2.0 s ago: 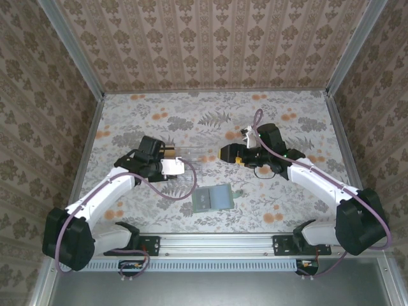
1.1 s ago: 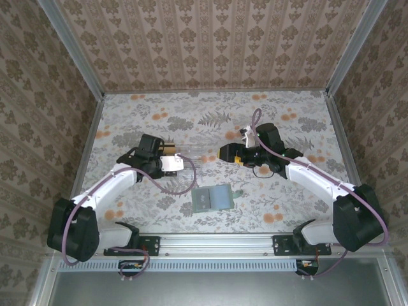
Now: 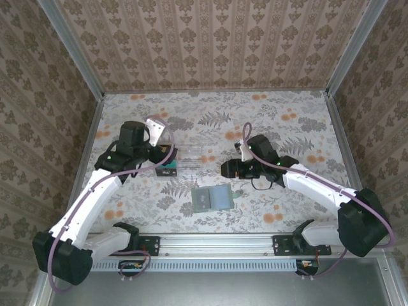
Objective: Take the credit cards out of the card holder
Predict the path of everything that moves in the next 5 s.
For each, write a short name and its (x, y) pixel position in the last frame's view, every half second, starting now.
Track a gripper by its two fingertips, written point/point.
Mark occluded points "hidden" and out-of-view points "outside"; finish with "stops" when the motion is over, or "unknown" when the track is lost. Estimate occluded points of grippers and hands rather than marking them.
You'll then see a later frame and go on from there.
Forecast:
robot's left gripper: (151, 138)/(173, 149) (169, 180)/(182, 179) (185, 193)/(193, 191) (192, 198)/(198, 196) (194, 198)/(200, 196) (200, 196)/(206, 195) (194, 198)/(200, 196) stops
robot's right gripper: (220, 171)/(231, 172) (225, 193)/(230, 192) (225, 200)/(229, 199) (225, 200)/(227, 200) (224, 200)/(227, 199) (225, 200)/(228, 199) (229, 197)/(234, 196) stops

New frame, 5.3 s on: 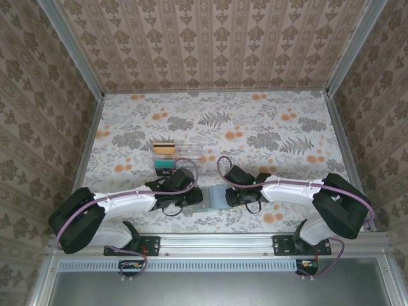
black credit card: (203, 198) (205, 198) (207, 197) (210, 196) (212, 196) (205, 198) (205, 198) (204, 197) (207, 197) (215, 196) (222, 192)
robot's left gripper: (196, 198)/(201, 197) (195, 199)/(200, 198) (200, 198)/(206, 197) (203, 193)/(218, 191) (206, 192)/(221, 191) (199, 196)/(205, 195) (197, 201)/(199, 200) (197, 201)/(198, 201) (199, 200)/(199, 200) (198, 201)/(198, 201) (192, 198)/(201, 196)
robot's right gripper: (230, 199)/(234, 198) (230, 199)/(234, 199) (230, 200)/(234, 199) (230, 200)/(234, 199) (231, 198)/(237, 197) (223, 193)/(229, 193) (213, 198)/(217, 198) (210, 199)/(214, 199) (213, 199)/(213, 199) (222, 197)/(223, 197) (229, 192)/(229, 192)

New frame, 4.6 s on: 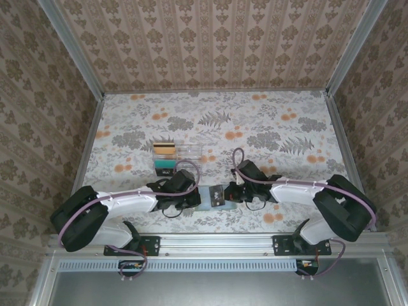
black credit card: (217, 196) (223, 191) (221, 190) (214, 182) (211, 180) (209, 180) (208, 180) (205, 180) hidden hidden hidden
robot's left gripper: (198, 201)/(198, 201) (192, 194)/(203, 191) (192, 188)/(201, 184) (199, 183)/(206, 179) (203, 182)/(207, 178) (203, 178)/(206, 175) (205, 178)/(206, 177) (194, 179)/(194, 179) (172, 170)/(172, 170) (169, 175)/(169, 175) (167, 180)/(167, 180)
robot's right gripper: (224, 197)/(224, 197) (229, 191)/(229, 191) (227, 190)/(227, 190) (220, 183)/(221, 183) (217, 181)/(217, 181) (217, 182)/(217, 182) (217, 181)/(218, 182) (217, 182)/(229, 186) (219, 179)/(233, 182) (225, 172)/(239, 176) (224, 166)/(239, 171)

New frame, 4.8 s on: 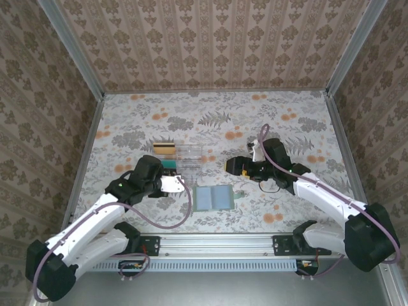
robot's left gripper: (169, 178)/(169, 178) (166, 178)/(166, 178) (166, 176)/(166, 177) (166, 174)/(166, 174) (167, 174)/(167, 174) (168, 170)/(168, 175) (167, 164)/(167, 170) (165, 161)/(166, 169) (164, 156)/(166, 167) (145, 136)/(164, 154) (144, 152)/(164, 155)
robot's right gripper: (225, 167)/(239, 172) (223, 165)/(237, 170) (221, 165)/(235, 170) (221, 165)/(234, 170) (220, 166)/(234, 171) (221, 165)/(235, 170) (221, 164)/(234, 170) (222, 167)/(235, 172) (223, 167)/(236, 173) (224, 173)/(239, 177) (219, 182)/(237, 183)

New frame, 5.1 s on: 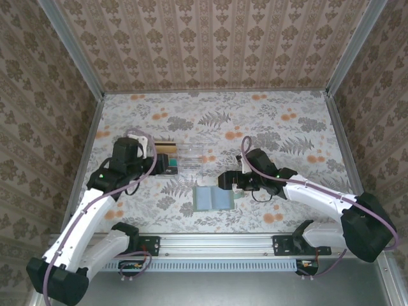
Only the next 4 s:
robot's left gripper: (146, 158)/(165, 158) (174, 186)/(180, 185) (193, 197)/(195, 197) (202, 199)/(204, 199) (200, 195)/(208, 195) (145, 169)/(170, 166) (101, 173)/(125, 162) (110, 162)/(132, 156) (122, 150)/(143, 148)
robot's right gripper: (219, 183)/(237, 183) (223, 185)/(241, 186) (227, 185)/(245, 187) (228, 187)/(247, 189) (229, 186)/(248, 187) (246, 176)/(269, 177) (270, 159)/(295, 163) (277, 146)/(301, 149) (275, 139)/(297, 140)

